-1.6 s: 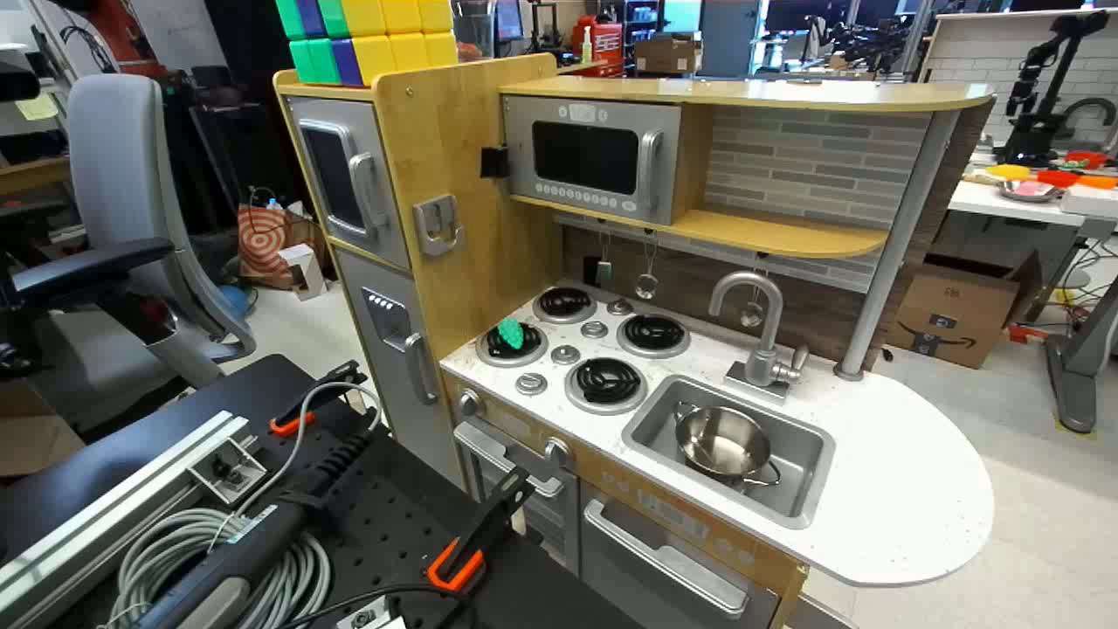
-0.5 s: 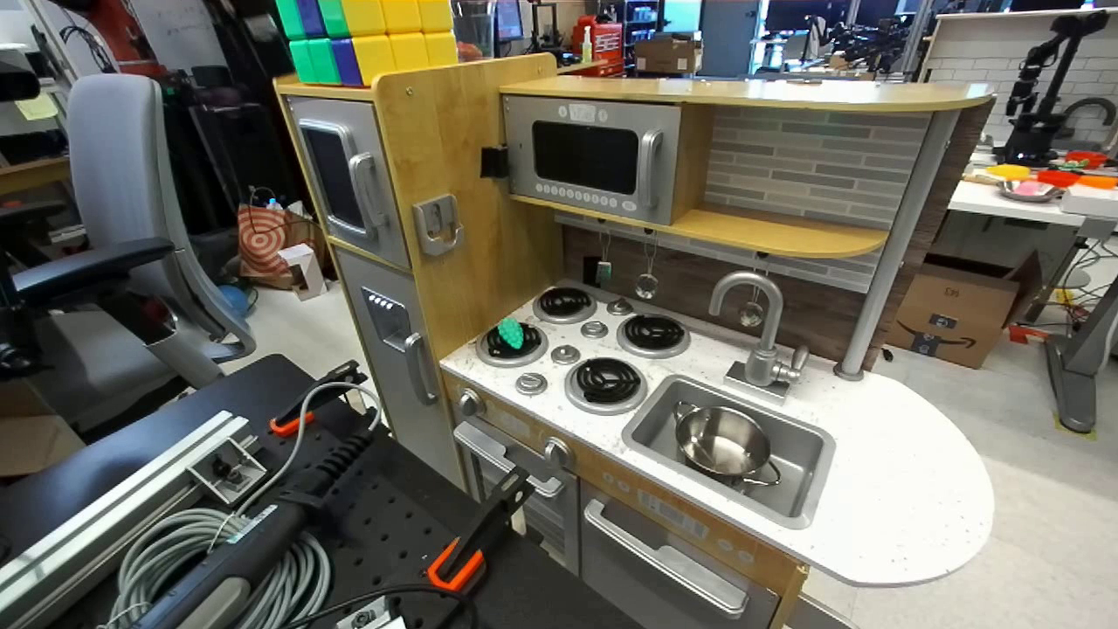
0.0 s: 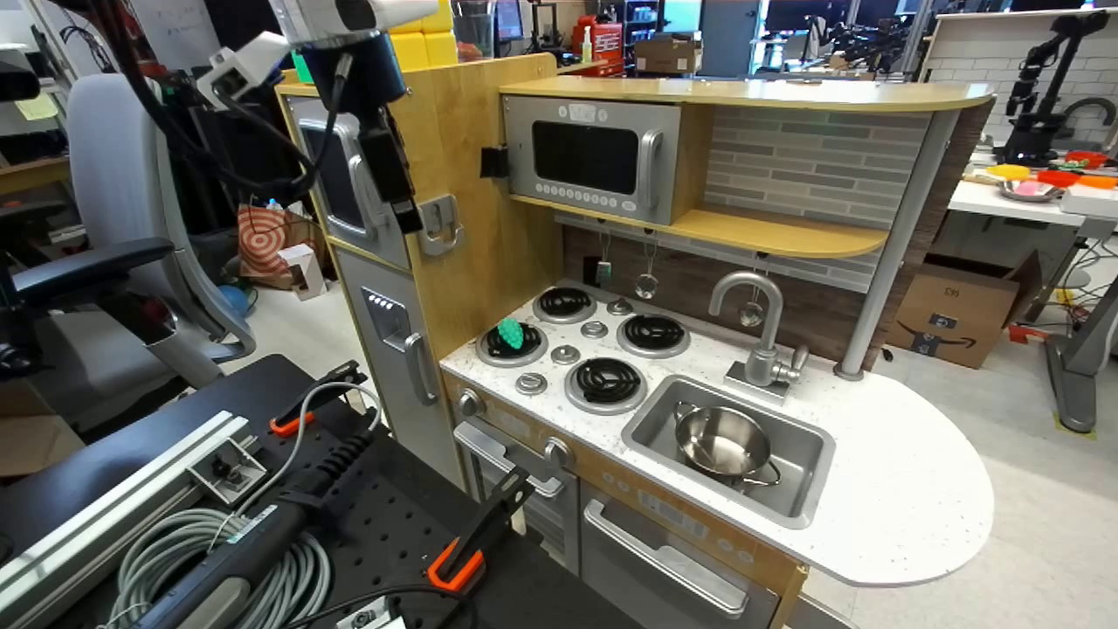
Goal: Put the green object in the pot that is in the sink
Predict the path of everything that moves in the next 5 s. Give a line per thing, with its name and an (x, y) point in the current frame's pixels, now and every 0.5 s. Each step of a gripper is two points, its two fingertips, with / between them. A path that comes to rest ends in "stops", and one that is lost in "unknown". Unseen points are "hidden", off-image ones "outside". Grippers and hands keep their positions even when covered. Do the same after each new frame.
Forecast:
gripper: (415, 228)/(408, 197) (422, 250)/(415, 221) (428, 280)/(393, 260) (445, 273)/(377, 263) (457, 268)/(387, 259) (506, 256)/(439, 257) (524, 255)/(459, 256) (520, 247)/(453, 259) (525, 242)/(460, 257) (524, 242)/(465, 265) (526, 271)/(473, 292)

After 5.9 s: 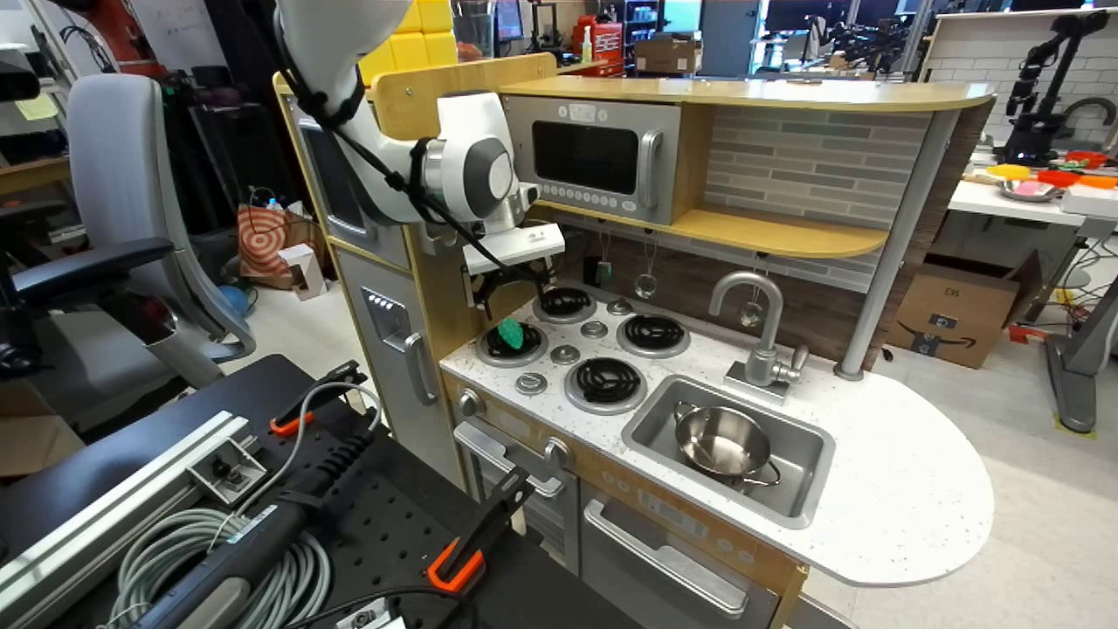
green toy grapes: (510, 332) (510, 332) (510, 332) (510, 332) (510, 332) (512, 332) (523, 330) (547, 328) (605, 352) (663, 376) (713, 413)
gripper: (541, 302)/(493, 316) (544, 304)/(499, 319) (542, 309)/(497, 323) (540, 320)/(496, 335) (538, 324)/(494, 339) (536, 319)/(495, 334) (526, 328)/(505, 335) (560, 320)/(539, 326) (645, 355)/(620, 357) (682, 379)/(656, 374) (741, 421)/(716, 406)

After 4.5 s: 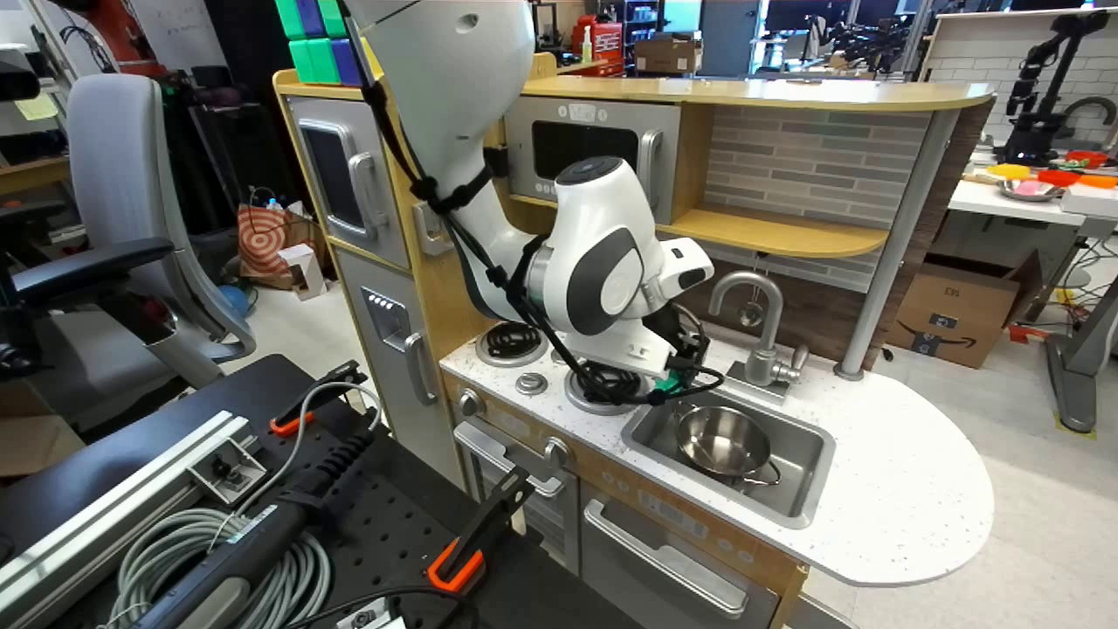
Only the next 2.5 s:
green toy grapes: (667, 377) (717, 415) (711, 412) (708, 421) (712, 446) (714, 452)
gripper: (685, 381)/(660, 375) (743, 423)/(718, 408) (736, 422)/(713, 407) (730, 435)/(708, 419) (732, 444)/(709, 425) (707, 416)/(664, 386)

